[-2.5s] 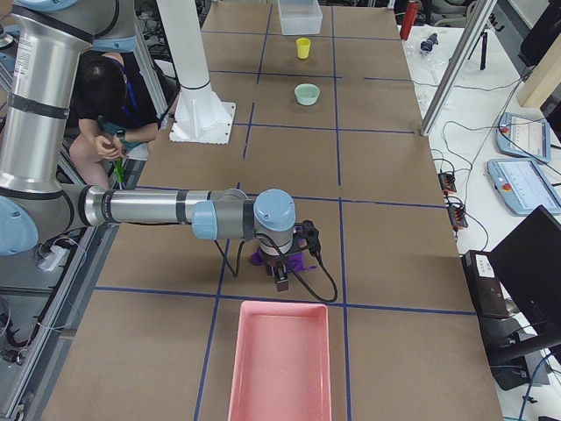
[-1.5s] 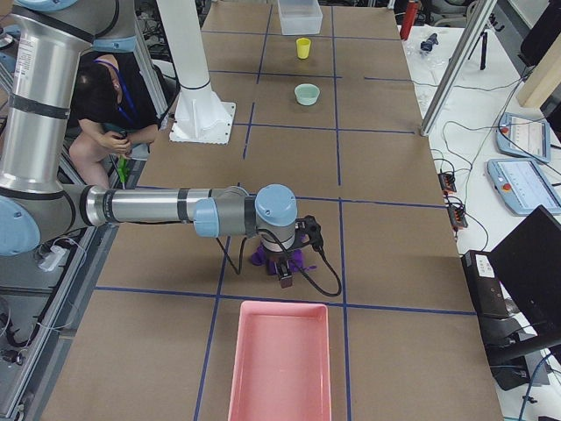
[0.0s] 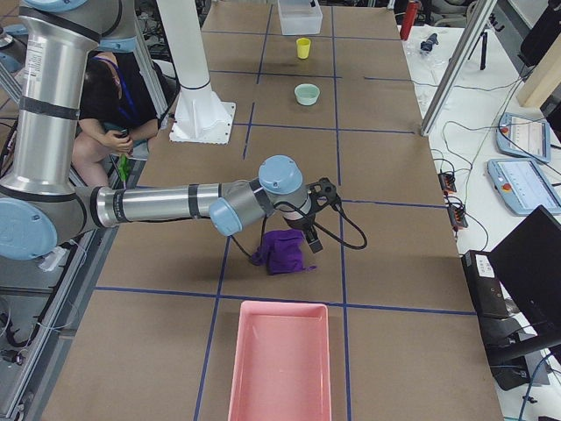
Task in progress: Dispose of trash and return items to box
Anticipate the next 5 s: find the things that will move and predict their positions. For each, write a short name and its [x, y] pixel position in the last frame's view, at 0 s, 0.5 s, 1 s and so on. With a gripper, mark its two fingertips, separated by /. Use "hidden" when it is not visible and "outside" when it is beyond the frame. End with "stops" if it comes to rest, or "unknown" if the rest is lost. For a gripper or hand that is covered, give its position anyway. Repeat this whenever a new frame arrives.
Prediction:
yellow cup: [303, 48] [303, 48] [303, 48] [303, 47] [301, 40] [300, 33] [300, 16] [301, 2] [300, 5] [300, 9] [298, 14]
robot's left gripper: [321, 5]/[313, 10] [312, 25]/[310, 30] [306, 37]/[305, 41] [304, 42]/[304, 44] [304, 42]/[304, 43] [301, 29]/[301, 29] [303, 11]/[303, 11] outside outside [303, 4]/[303, 4] [299, 14]/[299, 14]

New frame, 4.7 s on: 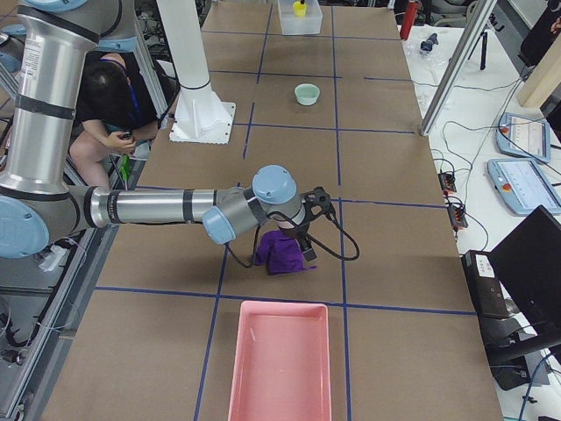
yellow cup: [300, 10] [297, 16] [296, 20] stops
purple cloth: [282, 252] [282, 252] [282, 252] [282, 252] [282, 252] [282, 252] [282, 252] [285, 246] [287, 241] [289, 235] [290, 286]
robot's left gripper: [302, 8]/[302, 8] [299, 16]/[298, 16] [298, 17]/[297, 19] [307, 11]/[299, 17] [314, 2]/[306, 10] outside/[308, 8] stops
robot's right gripper: [299, 229]/[312, 255] [299, 229]/[312, 255] [299, 229]/[312, 255] [300, 229]/[312, 254] [298, 217]/[310, 240] [284, 229]/[292, 250] [282, 246]/[290, 264] [287, 242]/[289, 246] [288, 221]/[289, 223] [294, 228]/[296, 230] [297, 280]/[299, 282]

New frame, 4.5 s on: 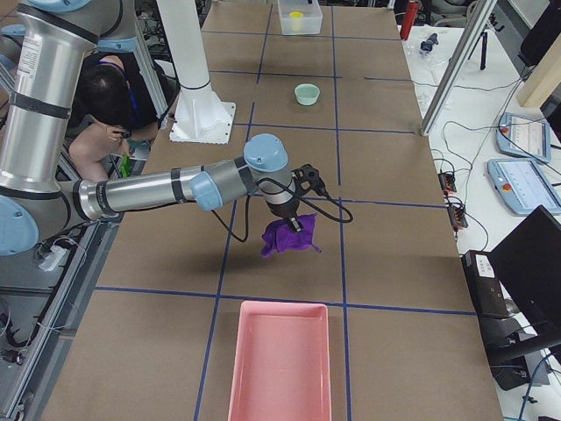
pale green bowl: [307, 94] [307, 94] [307, 94] [307, 94] [307, 94] [307, 94] [307, 94] [307, 94] [307, 94] [306, 89] [304, 82]
purple cloth: [289, 235] [290, 288] [290, 336] [291, 342] [292, 349] stops
robot's left gripper: outside/[310, 7] outside/[310, 7] outside/[310, 7] outside/[317, 4] [322, 11]/[316, 19] [308, 44]/[306, 50] [305, 68]/[307, 73] [306, 82]/[309, 85] [304, 86]/[306, 89] [303, 88]/[303, 88] [309, 62]/[309, 62]
robot's right gripper: [294, 229]/[296, 231] [297, 282]/[299, 285] [297, 322]/[301, 327] [300, 295]/[312, 322] [303, 281]/[314, 313] stops

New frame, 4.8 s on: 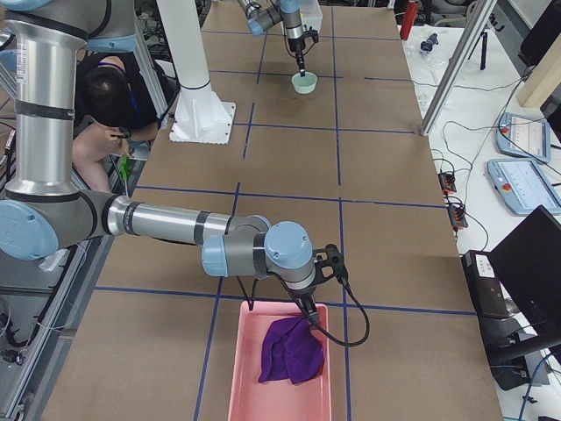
pale green bowl: [304, 82] hidden hidden hidden [301, 2] [299, 7] stops
robot's left gripper: [303, 77]/[303, 77] [316, 39]/[316, 39] outside outside outside outside outside/[298, 1] outside outside outside outside/[299, 2]
robot's right gripper: [301, 282]/[313, 314] [301, 282]/[313, 314] [301, 282]/[313, 314] [301, 282]/[313, 314] [302, 282]/[313, 313] [302, 281]/[314, 312] [302, 280]/[314, 312] [307, 271]/[316, 302] [308, 251]/[313, 281] [299, 250]/[303, 279] [291, 245]/[293, 275]

